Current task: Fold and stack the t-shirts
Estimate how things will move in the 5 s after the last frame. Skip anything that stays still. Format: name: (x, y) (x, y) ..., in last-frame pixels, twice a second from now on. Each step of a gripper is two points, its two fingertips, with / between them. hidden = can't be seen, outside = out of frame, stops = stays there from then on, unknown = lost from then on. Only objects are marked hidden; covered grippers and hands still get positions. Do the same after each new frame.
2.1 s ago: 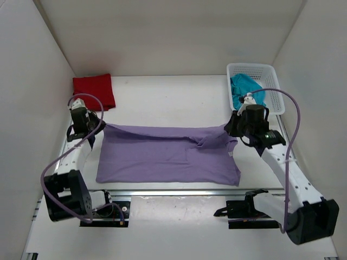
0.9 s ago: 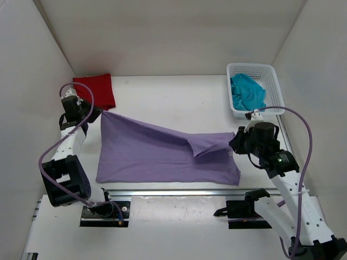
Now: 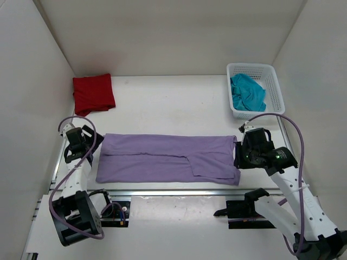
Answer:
purple t-shirt: (169, 159) (169, 159) (169, 159) (159, 137) (159, 131) (159, 126) (159, 125) (159, 125) (175, 134) (183, 138) (183, 138)
robot's left gripper: (91, 147)/(100, 136) (136, 136)/(138, 135) (124, 144)/(124, 144) (139, 137)/(141, 135) (142, 150)/(153, 147) (138, 142)/(140, 142) (136, 142)/(139, 142) (138, 143)/(140, 143) (145, 148)/(147, 148) (147, 169)/(154, 170) (146, 178)/(154, 180)
robot's right gripper: (235, 164)/(239, 163) (210, 161)/(212, 161) (209, 148)/(210, 148) (186, 112)/(187, 112) (184, 82)/(186, 82) (149, 109)/(151, 108) (172, 144)/(178, 143) (155, 147)/(159, 148) (188, 146)/(189, 146) (203, 161)/(211, 162) (201, 190)/(207, 191)

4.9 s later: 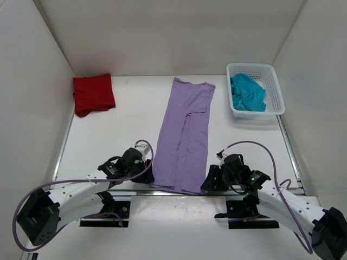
purple t-shirt: (183, 138) (183, 138) (185, 131) (187, 119) (187, 118) (187, 117) (187, 117) (174, 135) stops
robot's left gripper: (145, 178)/(154, 179) (150, 180)/(150, 180) (157, 157)/(157, 157) (167, 113)/(167, 113) (166, 116)/(166, 116) (160, 112)/(162, 111) (164, 141)/(164, 141) (154, 163)/(154, 163) (157, 159)/(158, 159) (152, 164)/(152, 164) (146, 165)/(148, 164)
robot's right gripper: (201, 188)/(208, 189) (202, 192)/(203, 192) (205, 159)/(205, 159) (211, 130)/(212, 130) (212, 122)/(213, 122) (213, 113)/(214, 114) (194, 146)/(195, 146) (191, 161)/(193, 161) (172, 151)/(172, 151) (168, 136)/(169, 136) (173, 131)/(174, 131)

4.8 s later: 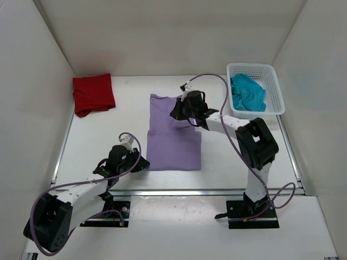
purple t-shirt: (173, 135) (173, 135) (173, 135) (172, 138) (173, 135) (173, 123) (173, 116) (172, 116) (171, 115) (170, 115) (175, 114)
robot's left gripper: (148, 163)/(149, 163) (144, 165)/(150, 165) (146, 167)/(151, 167) (148, 169)/(148, 169) (147, 158)/(147, 158) (148, 108)/(148, 108) (143, 102)/(145, 100) (155, 107)/(157, 107) (148, 106)/(150, 105) (136, 114)/(144, 108) (152, 118)/(157, 115)
robot's right gripper: (170, 115)/(171, 115) (194, 162)/(199, 162) (198, 167)/(202, 167) (198, 169)/(199, 169) (202, 160)/(203, 160) (199, 100)/(200, 101) (190, 90)/(194, 91) (181, 115)/(182, 115) (185, 131)/(186, 131) (185, 131)/(190, 131) (189, 141)/(194, 141)

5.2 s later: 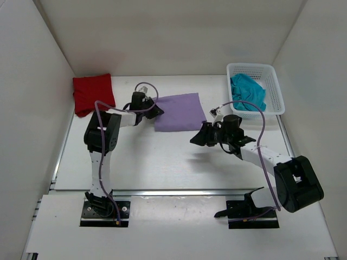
purple t-shirt: (178, 113) (141, 89) (99, 87) (92, 95) stops
teal t-shirt: (247, 94) (247, 94) (247, 94) (247, 94) (247, 94) (247, 94) (232, 79) (195, 112) (169, 154) (169, 159) (169, 159)
robot's left gripper: (163, 112)/(163, 112) (142, 60)/(142, 60) (84, 109)/(87, 96) (109, 104)/(116, 93) (185, 141)/(197, 143) (179, 163)/(190, 166) (169, 148)/(179, 148) (132, 137)/(142, 132) (137, 143)/(147, 139) (133, 148)/(136, 147) (138, 157)/(141, 156)
robot's right gripper: (190, 140)/(195, 140) (193, 148)/(198, 148) (190, 152)/(195, 153) (194, 121)/(195, 121) (248, 92)/(255, 95) (246, 96)/(248, 97) (244, 57)/(246, 57) (211, 43)/(212, 42) (189, 84)/(196, 85) (163, 159)/(166, 157) (150, 167)/(156, 162)

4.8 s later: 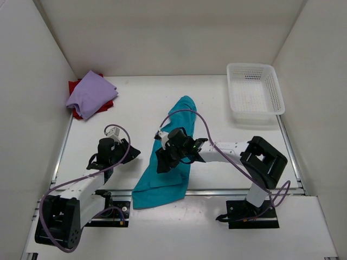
teal t-shirt: (169, 159) (169, 159) (169, 159) (170, 158) (176, 146) (180, 125) (184, 125) (189, 134) stops
robot's left gripper: (137, 153)/(140, 151) (142, 167)/(144, 167) (145, 172)/(146, 172) (148, 172)/(148, 172) (154, 151)/(154, 151) (150, 92)/(150, 92) (136, 123)/(136, 123) (149, 124)/(154, 122) (161, 115)/(161, 115) (150, 113)/(156, 111) (155, 119)/(155, 119)
robot's right gripper: (157, 172)/(162, 167) (152, 158)/(159, 152) (150, 153)/(155, 149) (157, 148)/(158, 147) (207, 139)/(208, 139) (202, 113)/(203, 114) (207, 151)/(208, 151) (212, 161)/(213, 161) (211, 161)/(212, 161) stops

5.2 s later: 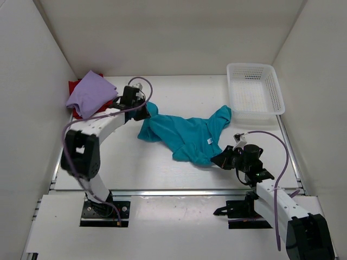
teal t-shirt: (187, 134) (180, 139) (177, 141) (178, 141) (179, 142) (178, 143) (178, 143) (172, 137) (165, 129) (161, 123) (161, 123)
robot's left gripper: (150, 116)/(150, 116) (121, 143)/(133, 142) (115, 148)/(120, 146) (127, 143)/(129, 142) (129, 138)/(129, 138) (120, 145)/(123, 144) (163, 133)/(166, 133) (177, 129)/(179, 128) (155, 111)/(157, 109) (140, 127)/(140, 126) (121, 137)/(122, 136)
robot's right gripper: (211, 159)/(212, 159) (211, 161)/(212, 161) (212, 161)/(213, 161) (218, 159)/(219, 159) (207, 150)/(208, 149) (190, 150)/(196, 149) (187, 151)/(189, 150) (192, 153)/(193, 153) (202, 170)/(207, 170) (190, 156)/(197, 156) (185, 161)/(190, 161)

